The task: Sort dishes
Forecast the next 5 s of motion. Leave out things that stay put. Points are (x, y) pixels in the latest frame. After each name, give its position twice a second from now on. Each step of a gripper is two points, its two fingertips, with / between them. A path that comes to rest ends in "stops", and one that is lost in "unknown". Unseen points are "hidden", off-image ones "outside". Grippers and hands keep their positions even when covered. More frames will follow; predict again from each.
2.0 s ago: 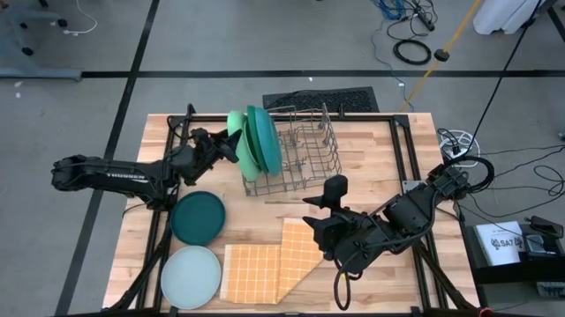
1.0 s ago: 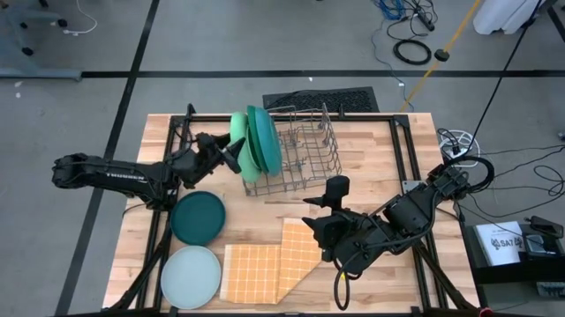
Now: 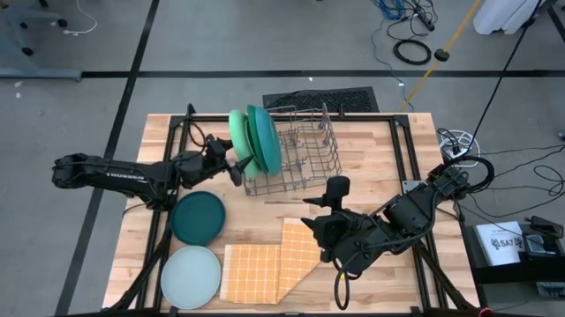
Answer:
dark teal plate: (198, 218) (198, 218) (198, 218) (198, 218) (198, 218) (198, 218) (198, 218) (198, 218) (198, 218) (198, 218) (207, 211)
robot's left gripper: (243, 140)/(254, 156) (235, 140)/(247, 156) (235, 149)/(245, 166) (235, 160)/(241, 179) (225, 175)/(228, 194) (227, 196)/(228, 211) (227, 182)/(221, 199) (201, 159)/(194, 176) (206, 159)/(202, 175) stops
robot's right gripper: (302, 217)/(304, 200) (302, 217)/(304, 200) (302, 217)/(304, 200) (302, 217)/(304, 200) (304, 216)/(306, 199) (301, 212)/(303, 195) (261, 233)/(257, 217) (230, 235)/(225, 222) (218, 242)/(213, 230) (221, 233)/(217, 224) (225, 229)/(225, 228)

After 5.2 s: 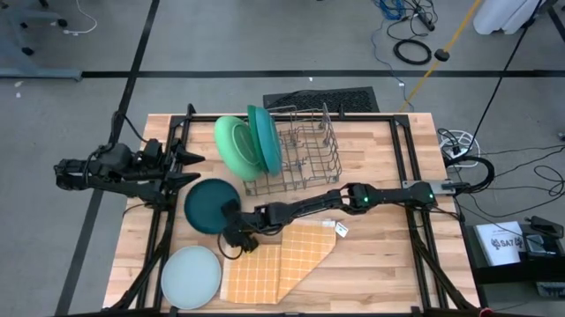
dark teal plate: (213, 206) (213, 208) (221, 203) (238, 199) (253, 195) (252, 188) (243, 186) (248, 188) (267, 170) (292, 135) (313, 115)
robot's left gripper: (206, 159)/(202, 175) (207, 160)/(202, 176) (202, 158)/(197, 177) (195, 164)/(187, 185) (204, 165)/(197, 187) (204, 164)/(196, 186) (201, 163)/(194, 186) (201, 169)/(198, 192) (223, 170)/(221, 191) (227, 168)/(225, 190) (230, 166)/(229, 188)
robot's right gripper: (227, 230)/(227, 230) (228, 234)/(228, 234) (236, 229)/(236, 229) (260, 229)/(260, 229) (275, 225)/(275, 225) (273, 219)/(273, 219) (264, 217)/(264, 217) (270, 222)/(270, 222) (288, 206)/(288, 206) (319, 160)/(319, 160) (335, 149)/(335, 149)

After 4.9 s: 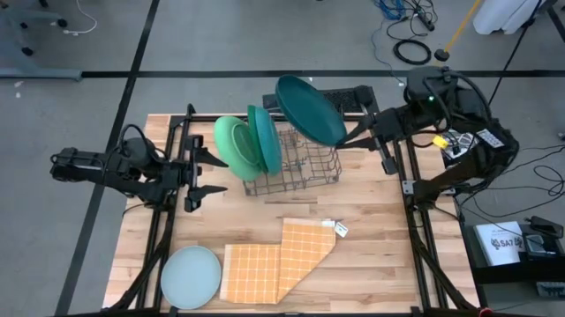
dark teal plate: (311, 111) (320, 129) (321, 151) (329, 173) (334, 183) (335, 186) (329, 185) (323, 168) (312, 139) (300, 134) (292, 141)
robot's left gripper: (228, 166)/(227, 189) (238, 161)/(238, 184) (256, 143)/(257, 165) (285, 141)/(279, 161) (304, 151)/(297, 169) (314, 170)/(308, 181) (307, 189)/(306, 190) (299, 182)/(299, 183) (306, 139)/(306, 140) (305, 139)/(306, 139) (298, 146)/(299, 146)
robot's right gripper: (334, 147)/(334, 147) (342, 163)/(342, 163) (346, 179)/(346, 179) (359, 196)/(359, 196) (368, 202)/(368, 202) (369, 203)/(369, 203) (369, 199)/(366, 196) (379, 187)/(370, 171) (366, 165)/(364, 150) (364, 177)/(360, 163) (363, 190)/(358, 176)

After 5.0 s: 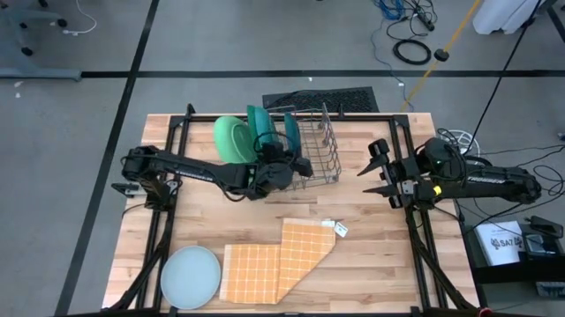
dark teal plate: (292, 141) (290, 143) (286, 144) (278, 139) stops
pale blue plate: (191, 277) (191, 277) (191, 277) (191, 277) (191, 277) (191, 277) (191, 277) (191, 278) (193, 279) (196, 281) (203, 279)
robot's left gripper: (298, 146)/(299, 146) (299, 146)/(300, 147) (293, 142)/(299, 143) (291, 134)/(298, 136) (289, 138)/(296, 142) (259, 222)/(260, 230) (220, 245)/(219, 254) (215, 246)/(211, 258) (216, 250)/(212, 260) (217, 254)/(216, 258) (214, 252)/(214, 253)
robot's right gripper: (363, 190)/(358, 176) (362, 195)/(356, 181) (352, 196)/(346, 182) (332, 183)/(330, 170) (323, 184)/(322, 172) (323, 191)/(321, 179) stops

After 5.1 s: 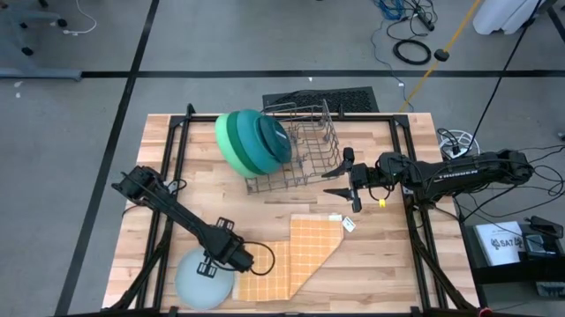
pale blue plate: (205, 278) (232, 252) (275, 213) (306, 171) (308, 150) (312, 141) (315, 140) (317, 144) (316, 149) (319, 147) (324, 144)
robot's left gripper: (215, 248)/(215, 248) (235, 222)/(235, 222) (265, 185)/(265, 185) (293, 139)/(293, 139) (296, 118)/(297, 118) (293, 112)/(294, 112) (295, 114)/(295, 115) (296, 118)/(298, 123) (280, 116)/(291, 133) (268, 134)/(284, 148) (297, 154)/(305, 162)
robot's right gripper: (323, 190)/(321, 177) (323, 189)/(321, 177) (323, 191)/(321, 178) (323, 190)/(322, 177) (322, 178)/(323, 164) (322, 171)/(326, 155) (326, 156)/(329, 148) (330, 149)/(331, 148) (330, 150)/(331, 148) (332, 146)/(333, 145) (340, 137)/(341, 136)

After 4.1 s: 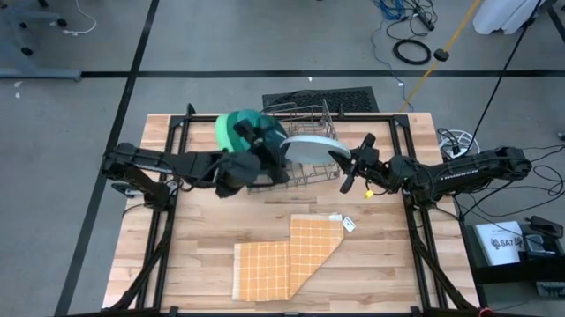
pale blue plate: (315, 150) (320, 146) (325, 143) (330, 140) (335, 133) (332, 137) (322, 135) (310, 136) (307, 134) (309, 130) (307, 128)
robot's left gripper: (275, 120)/(287, 137) (272, 138)/(288, 152) (302, 154)/(307, 160) (300, 138)/(300, 139) (301, 123)/(301, 128) (306, 137)/(306, 146) (293, 148)/(295, 156) (294, 138)/(298, 142) (290, 133)/(297, 139) (288, 120)/(294, 121) (289, 112)/(291, 112)
robot's right gripper: (330, 150)/(331, 149) (333, 145)/(334, 144) (343, 135)/(344, 134) (351, 136)/(352, 135) (356, 135)/(357, 133) (354, 134)/(356, 132) (346, 138)/(347, 137) (326, 140)/(328, 139) (333, 132)/(335, 131) (331, 132)/(333, 131) (326, 136)/(328, 134)

